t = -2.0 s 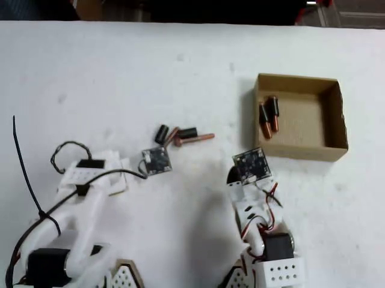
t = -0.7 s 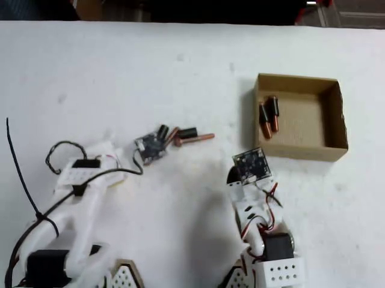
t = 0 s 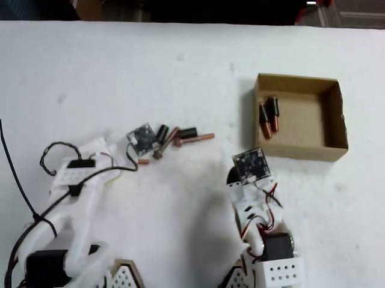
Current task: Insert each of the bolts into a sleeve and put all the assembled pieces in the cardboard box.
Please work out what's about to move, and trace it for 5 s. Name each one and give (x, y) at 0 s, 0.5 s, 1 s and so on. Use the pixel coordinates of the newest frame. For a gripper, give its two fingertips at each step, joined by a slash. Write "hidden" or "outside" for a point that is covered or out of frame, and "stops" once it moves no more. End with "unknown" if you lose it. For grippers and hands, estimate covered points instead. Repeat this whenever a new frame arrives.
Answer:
left gripper: (108, 160)/(112, 164) (109, 158)/(114, 161) (109, 157)/(115, 160) (110, 156)/(116, 158) (109, 152)/(116, 153) (108, 147)/(115, 146) (111, 149)/(118, 146) (116, 151)/(123, 147) stops

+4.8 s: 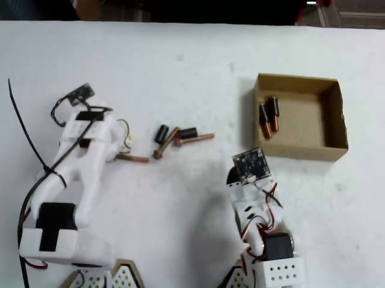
left gripper: (118, 150)/(125, 146) (112, 154)/(119, 149) (112, 153)/(121, 146) (111, 152)/(122, 143) (110, 153)/(131, 132) (109, 155)/(135, 128) (109, 158)/(128, 134) (110, 160)/(124, 142) stops

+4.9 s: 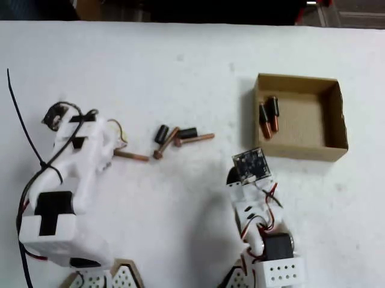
copper bolt: (130, 155) (130, 155) (130, 155) (130, 155) (129, 157) (128, 158) (126, 161) (124, 167) (127, 171) (123, 173) (127, 176)
left gripper: (109, 159)/(124, 142) (109, 159)/(123, 143) (109, 159)/(123, 144) (109, 159)/(122, 145) (109, 160)/(120, 148) (109, 160)/(117, 151) (108, 161)/(116, 153) (110, 160)/(120, 154) (119, 158)/(131, 157) (119, 158)/(131, 161) (123, 160)/(135, 165)

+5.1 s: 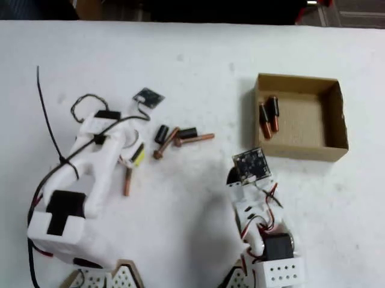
left gripper: (124, 161)/(136, 166) (124, 161)/(140, 166) (126, 162)/(142, 165) (125, 161)/(138, 164) (125, 161)/(138, 164) (123, 161)/(140, 165) (124, 161)/(144, 166) (121, 159)/(141, 163) (119, 156)/(139, 160) stops

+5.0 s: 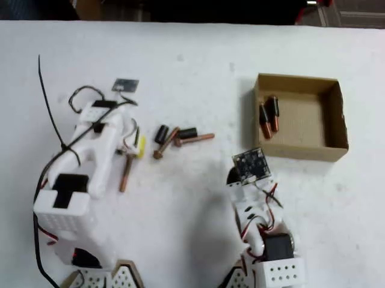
copper bolt: (127, 172) (127, 172) (125, 173) (125, 173) (125, 173) (125, 173) (123, 171) (121, 168) (119, 165) (118, 156) (118, 154)
left gripper: (121, 155)/(140, 158) (122, 155)/(141, 158) (120, 154)/(139, 158) (119, 155)/(139, 159) (120, 156)/(140, 160) (120, 156)/(140, 160) (119, 154)/(138, 158) (119, 150)/(134, 154) (118, 147)/(131, 151) (116, 139)/(130, 143) (117, 137)/(131, 141)

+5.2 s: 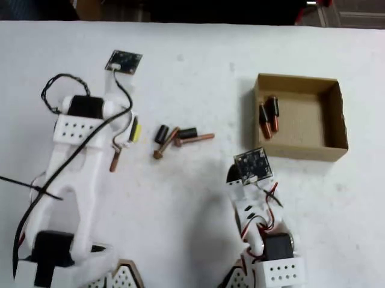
copper bolt: (117, 154) (118, 151) hidden hidden hidden hidden hidden (132, 124) (135, 132) (134, 127) (155, 129)
black sleeve: hidden hidden (241, 161) (212, 164) (190, 157) (184, 157) (185, 160) (186, 164) (186, 164) (185, 162) (181, 165)
left gripper: (117, 137)/(131, 140) (117, 138)/(131, 142) (115, 140)/(130, 144) (115, 131)/(131, 132) (115, 124)/(129, 124) (113, 118)/(129, 115) (114, 111)/(129, 106) (118, 110)/(134, 103) (121, 118)/(138, 113) (120, 113)/(137, 108) (141, 114)/(158, 112)
right gripper: (234, 163)/(245, 160) (234, 163)/(245, 160) (233, 161)/(245, 157) (205, 164)/(215, 158) (182, 156)/(192, 148) (176, 155)/(186, 147) (176, 159)/(187, 150) (178, 163)/(188, 154) (178, 163)/(188, 154) (177, 161)/(188, 153) (173, 165)/(183, 155)

